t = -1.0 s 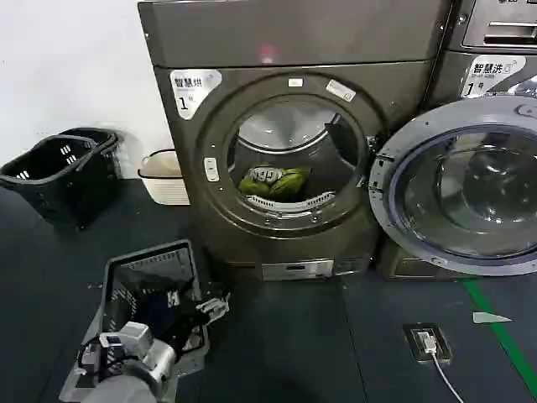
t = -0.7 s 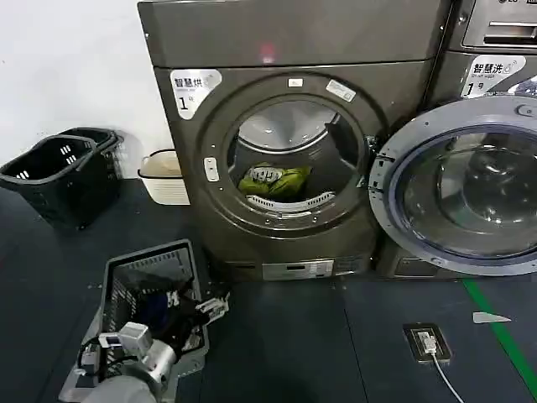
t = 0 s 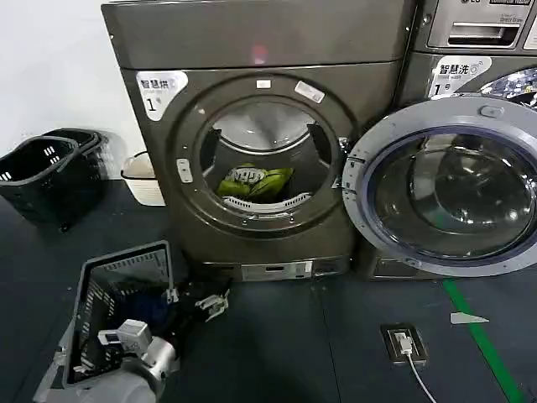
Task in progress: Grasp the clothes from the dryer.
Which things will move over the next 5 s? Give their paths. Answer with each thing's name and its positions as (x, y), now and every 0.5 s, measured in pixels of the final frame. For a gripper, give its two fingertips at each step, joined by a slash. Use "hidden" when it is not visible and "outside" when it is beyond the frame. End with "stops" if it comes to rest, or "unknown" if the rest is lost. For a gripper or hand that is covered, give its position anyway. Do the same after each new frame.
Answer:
yellow-green printed garment: (254, 184) (243, 185) (229, 186) (224, 191) (218, 195) (212, 204) (205, 215) (204, 219) stops
robot's left gripper: (195, 276)/(225, 280) (192, 276)/(222, 280) (190, 276)/(221, 280) (183, 269)/(214, 274) (177, 262)/(210, 267) (173, 260)/(206, 265) (166, 259)/(199, 262) (167, 249)/(200, 253) (184, 217)/(211, 220) (202, 195)/(222, 207) (219, 206)/(228, 226)

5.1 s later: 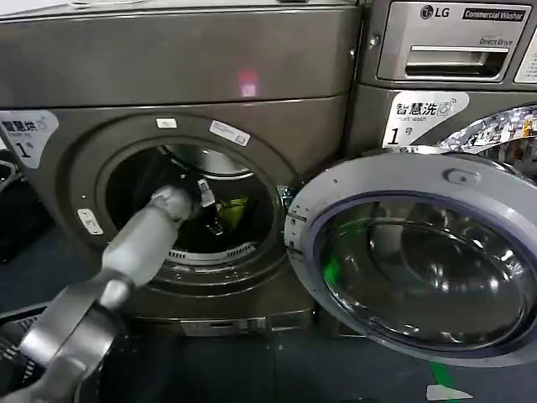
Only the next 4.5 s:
yellow-green printed garment: (206, 220) (206, 220) (206, 220) (211, 222) (212, 220) (216, 218) (223, 213) (233, 207) (226, 201) (226, 205)
robot's left gripper: (219, 207)/(225, 227) (216, 215)/(216, 237) (214, 229)/(215, 250) (218, 242)/(218, 245) (221, 243)/(221, 243) (225, 231)/(225, 231) (231, 219)/(231, 219) (234, 169)/(234, 169) (215, 160)/(215, 160) (209, 166)/(209, 166)

